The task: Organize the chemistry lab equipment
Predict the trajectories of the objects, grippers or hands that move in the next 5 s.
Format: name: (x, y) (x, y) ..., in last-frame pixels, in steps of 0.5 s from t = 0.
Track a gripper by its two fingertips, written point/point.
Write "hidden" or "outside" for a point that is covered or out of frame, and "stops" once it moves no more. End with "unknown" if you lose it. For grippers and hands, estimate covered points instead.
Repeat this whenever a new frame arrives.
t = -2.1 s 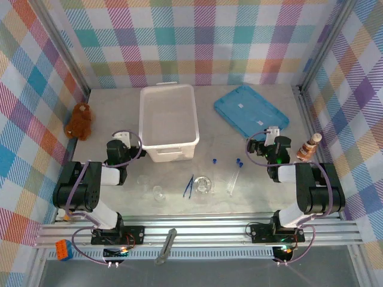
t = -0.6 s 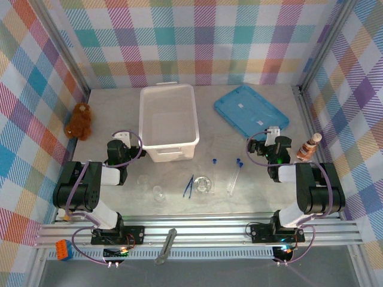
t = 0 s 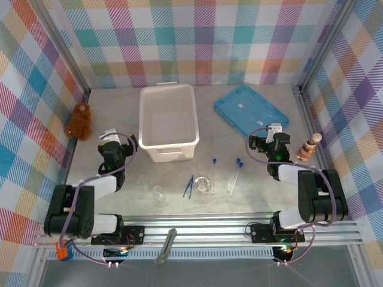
robot's left gripper: (109, 142)/(129, 136) (94, 139)/(112, 125) (116, 129)/(134, 121) (148, 130)/(167, 129) (177, 143)/(193, 149) (192, 153)/(206, 160) (193, 153)/(207, 161) (195, 155)/(209, 162) stops
robot's right gripper: (254, 135)/(274, 136) (271, 117)/(291, 128) (257, 124)/(278, 132) (245, 131)/(266, 137) (234, 153)/(251, 157) (232, 164)/(244, 166) (236, 166)/(244, 168) (238, 170)/(245, 172) (237, 170)/(244, 172) (241, 172)/(245, 174) (242, 173)/(246, 174)

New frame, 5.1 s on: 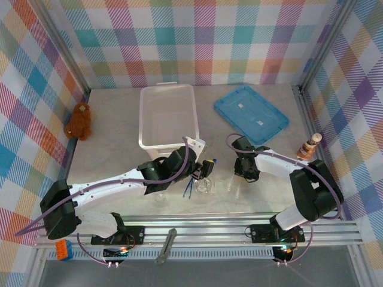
blue-capped test tube: (241, 182) (244, 173) (242, 162) (240, 151) (235, 147) (233, 147) (230, 146) (225, 147) (221, 147) stops
robot's left gripper: (197, 154)/(211, 162) (205, 154)/(218, 162) (216, 159)/(229, 167) (224, 154)/(234, 156) (230, 156)/(238, 157) (233, 158)/(237, 158) (233, 158)/(234, 159) (222, 156)/(223, 156) (215, 158)/(216, 159) (213, 161)/(215, 162) (214, 161)/(215, 163)
robot's right gripper: (242, 173)/(245, 174) (246, 163)/(249, 164) (250, 144)/(252, 145) (243, 138)/(245, 139) (237, 137)/(239, 138) (235, 135)/(237, 136) (233, 135)/(237, 137) (236, 127)/(247, 131) (230, 132)/(239, 135) (224, 134)/(232, 137) (222, 136)/(227, 138)

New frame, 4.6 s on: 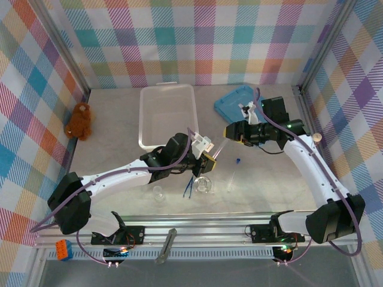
blue-capped test tube: (220, 148) (220, 149) (220, 150) (222, 148) (224, 145) (221, 140) (218, 136) stops
robot's left gripper: (213, 161)/(215, 162) (214, 161)/(215, 163) (213, 162)/(215, 164) (209, 157)/(216, 163) (200, 150)/(208, 155) (194, 154)/(203, 159) (192, 159)/(201, 164) (190, 164)/(199, 169) stops
robot's right gripper: (224, 135)/(231, 138) (222, 137)/(226, 138) (223, 139)/(225, 140) (224, 139)/(226, 140) (227, 134)/(230, 134) (223, 126)/(226, 126) (221, 121)/(224, 121) (220, 118)/(222, 118) stops

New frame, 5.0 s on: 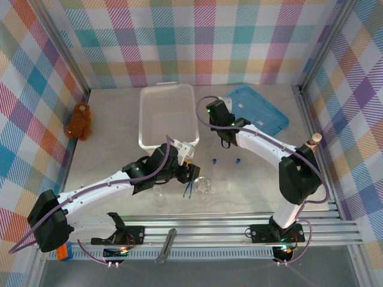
blue-capped test tube: (233, 175) (233, 175) (233, 175) (233, 175) (233, 175) (233, 175) (233, 175) (234, 175) (234, 176) (233, 168) (233, 160)
robot's left gripper: (190, 164)/(199, 169) (190, 164)/(199, 169) (192, 165)/(200, 170) (201, 167)/(209, 172) (208, 167)/(216, 172) (209, 167)/(217, 172) (208, 167)/(217, 172) (208, 167)/(216, 172) (208, 167)/(216, 172) (210, 165)/(218, 170) (218, 166)/(226, 170)
robot's right gripper: (219, 118)/(222, 118) (218, 119)/(223, 119) (219, 114)/(228, 115) (231, 135)/(241, 136) (235, 160)/(244, 162) (233, 167)/(241, 169) (233, 167)/(239, 169) (234, 166)/(239, 168) (235, 166)/(238, 167) (239, 159)/(243, 160) (236, 147)/(240, 148)

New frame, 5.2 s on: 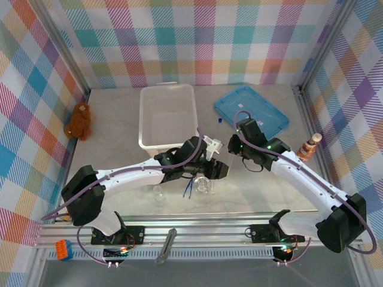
blue-capped test tube: (231, 157) (226, 155) (224, 154) (223, 154) (220, 154) (218, 154) (217, 154) (217, 154) (219, 153) (220, 150) (222, 146)
robot's left gripper: (221, 166)/(229, 170) (224, 166)/(231, 169) (225, 165)/(228, 166) (223, 164)/(225, 165) (216, 164)/(218, 166) (214, 165)/(215, 166) (213, 165)/(214, 167) (212, 166)/(214, 167) (209, 162)/(216, 168) (204, 156)/(212, 161) (201, 158)/(210, 162)
robot's right gripper: (232, 144)/(235, 145) (227, 142)/(230, 143) (226, 141)/(229, 143) (224, 140)/(230, 142) (232, 131)/(240, 134) (224, 137)/(231, 139) (219, 138)/(225, 140) (219, 141)/(222, 142) (220, 141)/(223, 141) (228, 135)/(232, 135) (230, 130)/(233, 130)

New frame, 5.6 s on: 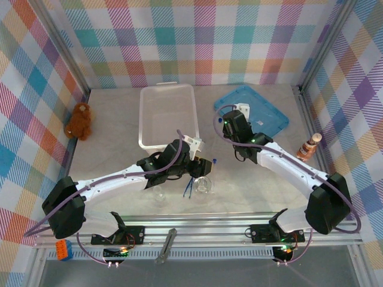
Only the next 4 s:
robot's left gripper: (203, 160)/(211, 164) (201, 162)/(209, 165) (199, 163)/(208, 166) (199, 162)/(207, 166) (199, 162)/(207, 166) (198, 163)/(206, 167) (192, 162)/(201, 165) (190, 163)/(198, 166) (187, 165)/(196, 168)
robot's right gripper: (232, 123)/(236, 123) (229, 122)/(232, 122) (227, 123)/(231, 123) (226, 123)/(231, 124) (229, 120)/(236, 120) (225, 134)/(233, 135) (215, 155)/(222, 155) (212, 162)/(219, 162) (212, 165)/(218, 165)

